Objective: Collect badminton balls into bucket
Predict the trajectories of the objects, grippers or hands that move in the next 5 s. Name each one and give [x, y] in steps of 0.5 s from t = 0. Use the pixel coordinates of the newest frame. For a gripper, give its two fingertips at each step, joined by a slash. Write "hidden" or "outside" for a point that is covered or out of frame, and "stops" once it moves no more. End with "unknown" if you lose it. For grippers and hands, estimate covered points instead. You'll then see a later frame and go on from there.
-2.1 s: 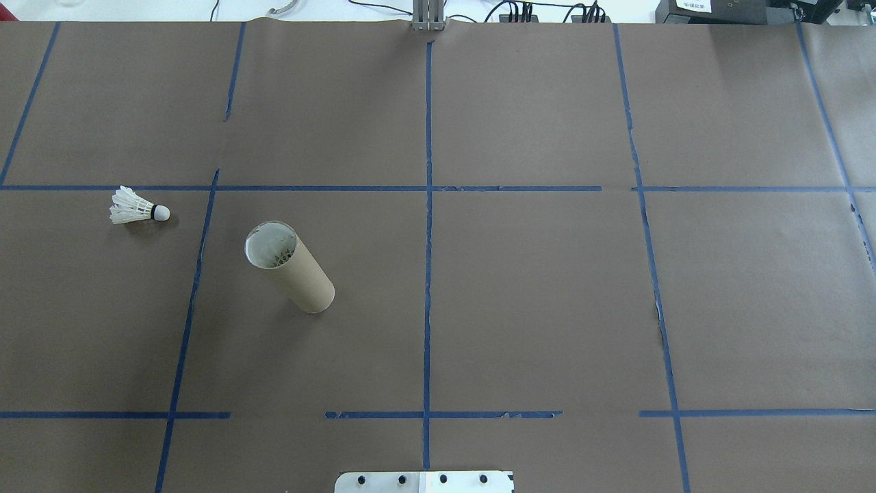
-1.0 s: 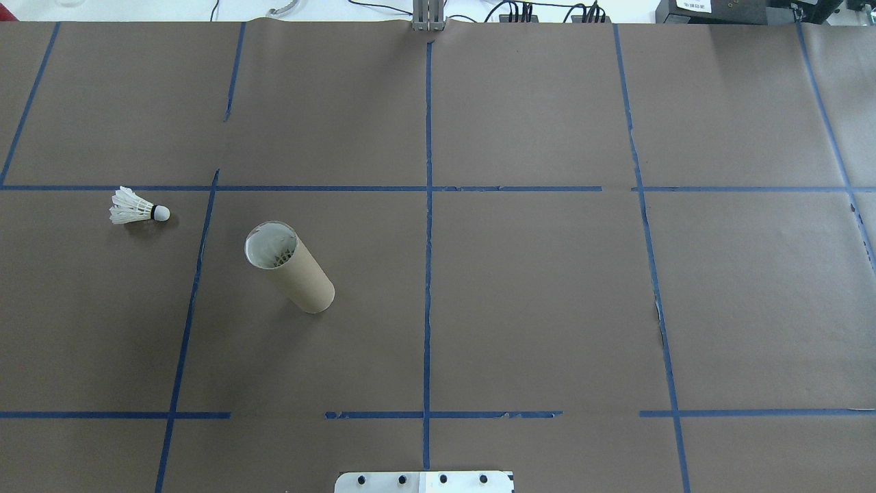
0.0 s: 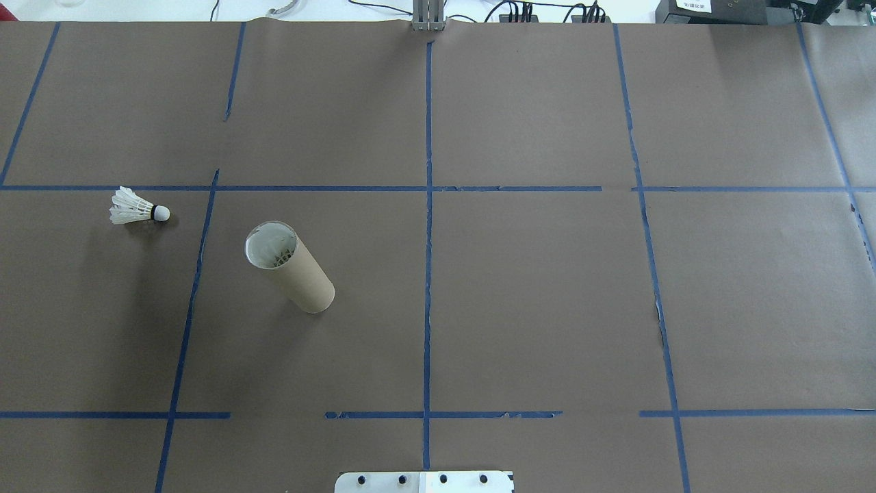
white shuttlecock: [137, 208] [137, 208] [137, 208] [137, 208] [137, 208] [138, 208] [132, 211] [137, 193] [129, 168] [118, 159] [136, 177]
black robot gripper: outside [32, 151]/[32, 155] [86, 171]/[85, 176] [141, 175]/[138, 181] [150, 181]/[146, 187] [143, 194]/[140, 200] [135, 200]/[132, 206] [141, 180]/[135, 188] [137, 156]/[129, 162] [132, 148]/[122, 152] [154, 165]/[142, 167]

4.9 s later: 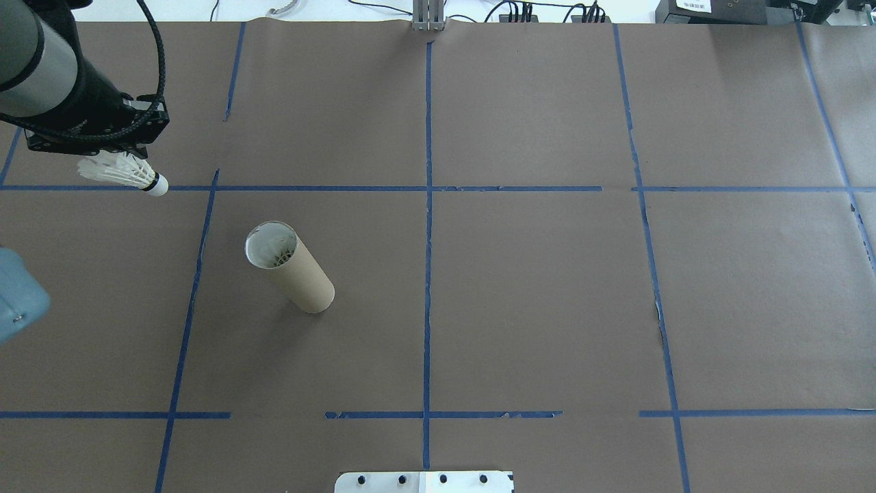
white shuttlecock: [122, 171] [182, 197] [220, 214] [248, 229] [261, 236] [270, 242] stops
black robot gripper: [140, 159]/[129, 162] [200, 185]/[186, 186] [235, 202]/[222, 204] [258, 216]/[245, 217] [266, 213]/[246, 215] [249, 188]/[222, 190] [184, 126]/[168, 121] [26, 82]/[16, 74] outside outside outside

